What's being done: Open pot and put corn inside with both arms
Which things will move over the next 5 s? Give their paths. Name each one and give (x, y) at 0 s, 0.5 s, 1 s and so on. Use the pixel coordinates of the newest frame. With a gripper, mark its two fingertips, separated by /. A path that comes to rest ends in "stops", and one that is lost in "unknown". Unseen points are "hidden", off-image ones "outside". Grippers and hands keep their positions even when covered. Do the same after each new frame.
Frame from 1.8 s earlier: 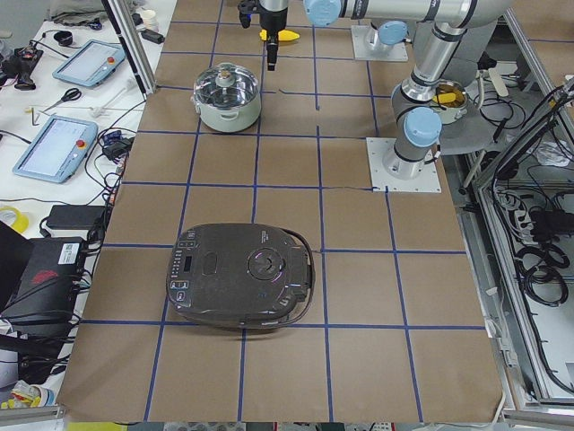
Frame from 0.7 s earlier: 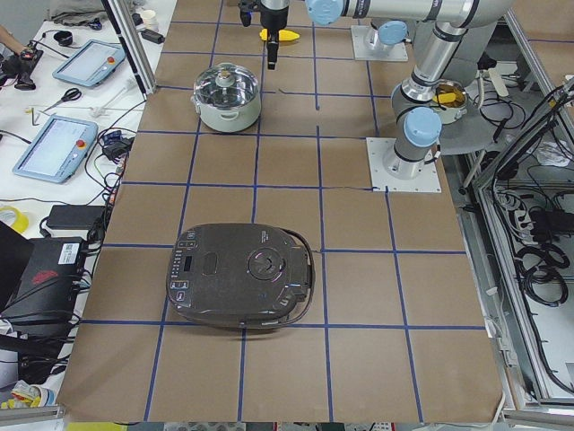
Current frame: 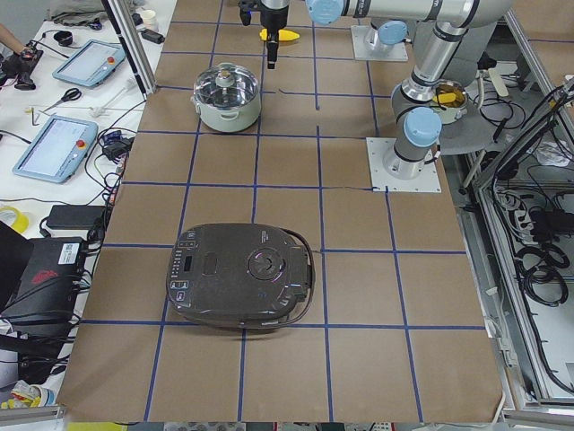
right gripper: (271, 69)/(272, 62) (271, 69)/(272, 61) (271, 68)/(272, 61) (271, 68)/(272, 61) (271, 69)/(272, 61) (269, 72)/(270, 64) (249, 81)/(248, 71) (233, 87)/(231, 76) (230, 86)/(229, 76) (226, 86)/(226, 76) (223, 87)/(224, 79)

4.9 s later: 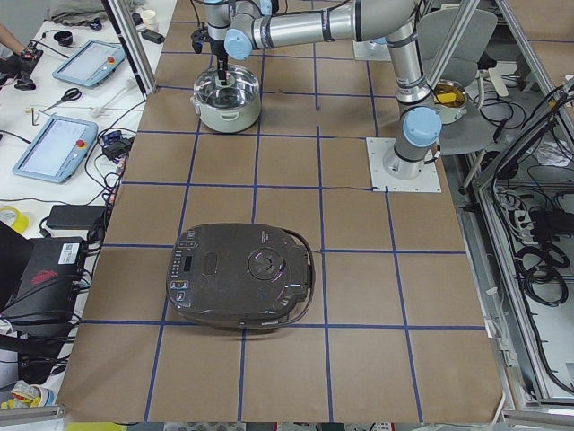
glass pot lid: (226, 84) (227, 94) (228, 104) (231, 116) (240, 138) (240, 151) (245, 161) (250, 172) (253, 179) stops
yellow corn cob: hidden hidden hidden (264, 17) (245, 12) (235, 35) (231, 56) (228, 77) (227, 92) (227, 100) (227, 100)
left gripper: (276, 39)/(276, 33) (272, 33)/(272, 27) (268, 27)/(268, 21) (260, 21)/(260, 14) (240, 17)/(240, 9) (231, 41)/(231, 33) (229, 61)/(229, 53) (227, 81)/(227, 73) (229, 75)/(228, 66) (231, 66)/(230, 56) outside
right gripper: (223, 85)/(224, 76) (224, 95)/(224, 86) (224, 104)/(224, 96) (226, 116)/(226, 108) (234, 137)/(234, 130) (235, 151)/(235, 143) (240, 161)/(241, 154) (245, 172)/(246, 165) (249, 178)/(249, 171) (250, 168)/(251, 161) (251, 130)/(252, 122)

